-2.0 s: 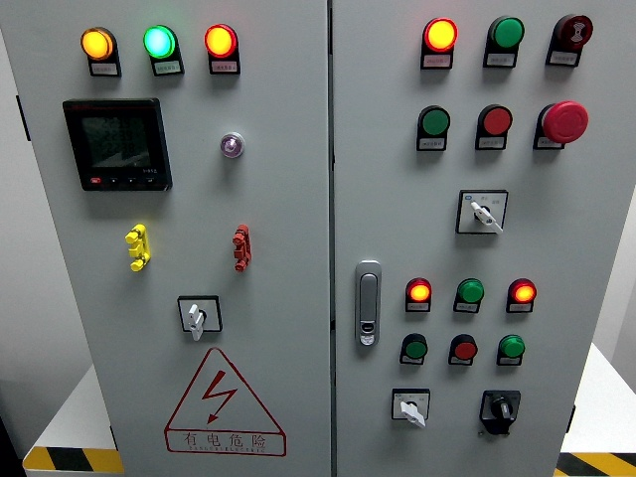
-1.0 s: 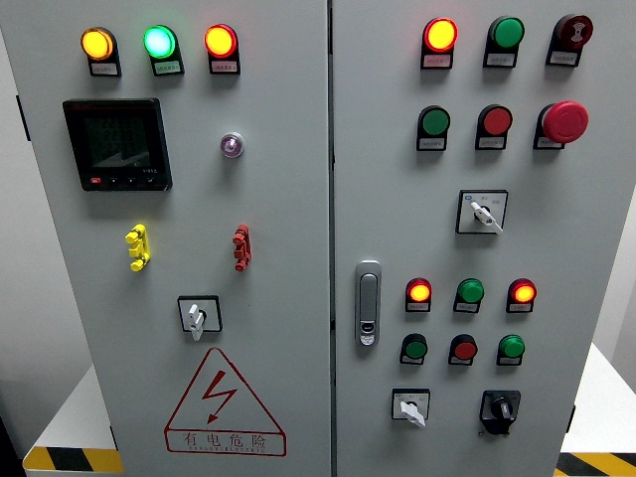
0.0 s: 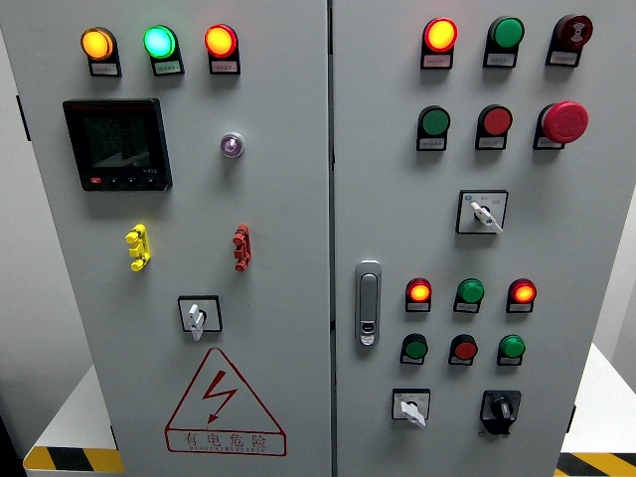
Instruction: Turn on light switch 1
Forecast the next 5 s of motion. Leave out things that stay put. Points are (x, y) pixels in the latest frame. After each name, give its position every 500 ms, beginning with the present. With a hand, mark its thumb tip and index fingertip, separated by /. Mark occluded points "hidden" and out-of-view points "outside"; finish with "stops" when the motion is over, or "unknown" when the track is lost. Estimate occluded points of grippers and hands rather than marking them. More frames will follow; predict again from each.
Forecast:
gray robot hand: outside outside outside outside outside (210, 462)/(203, 436) (215, 425)/(204, 402) (219, 380)/(201, 367) (212, 361)/(190, 359) (212, 339)/(192, 340) (203, 334)/(182, 336)

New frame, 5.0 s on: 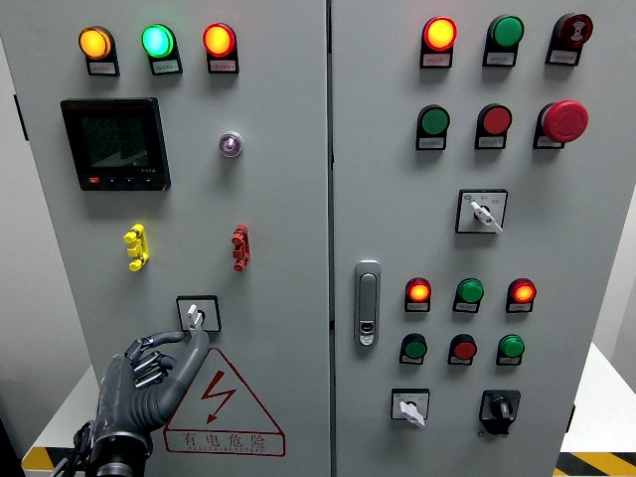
gray robot hand: (203, 334)/(182, 336) (206, 326)/(186, 330) (207, 322)/(187, 331) (205, 318)/(188, 330) (205, 317)/(187, 331) (206, 317)/(188, 333) (206, 314)/(188, 331) stops

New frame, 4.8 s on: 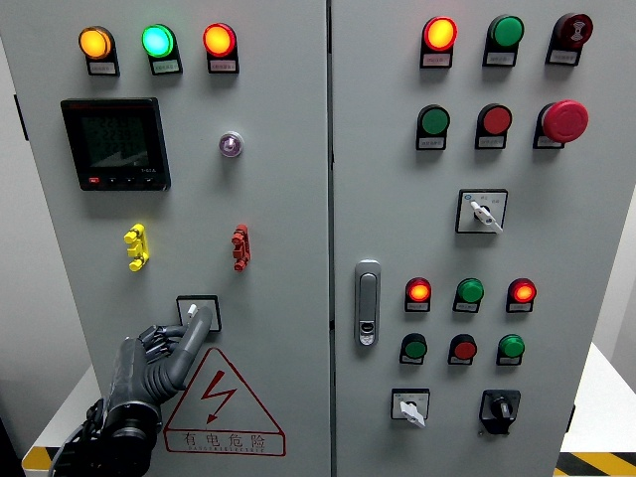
gray robot hand: (206, 310)/(188, 331) (201, 308)/(187, 328) (200, 309)/(187, 327) (198, 308)/(187, 327) (194, 308)/(188, 327) (189, 309)/(188, 328) (190, 309)/(188, 330) (200, 308)/(188, 330) (209, 308)/(188, 330) (210, 314)/(192, 335) (217, 330)/(200, 350)

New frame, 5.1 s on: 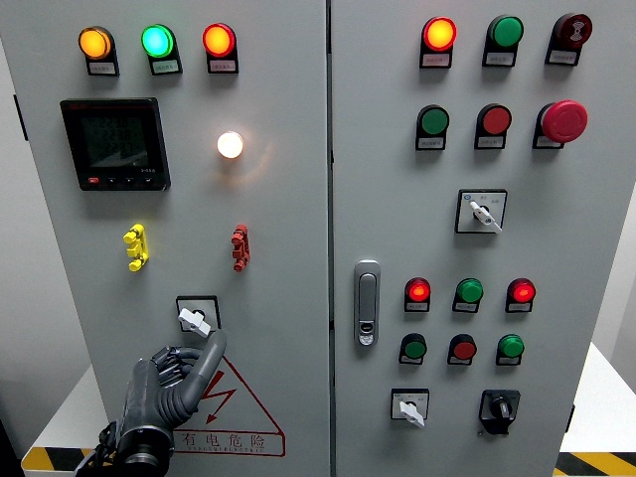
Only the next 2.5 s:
gray robot hand: (219, 334)/(202, 354) (211, 354)/(196, 373) outside outside outside outside

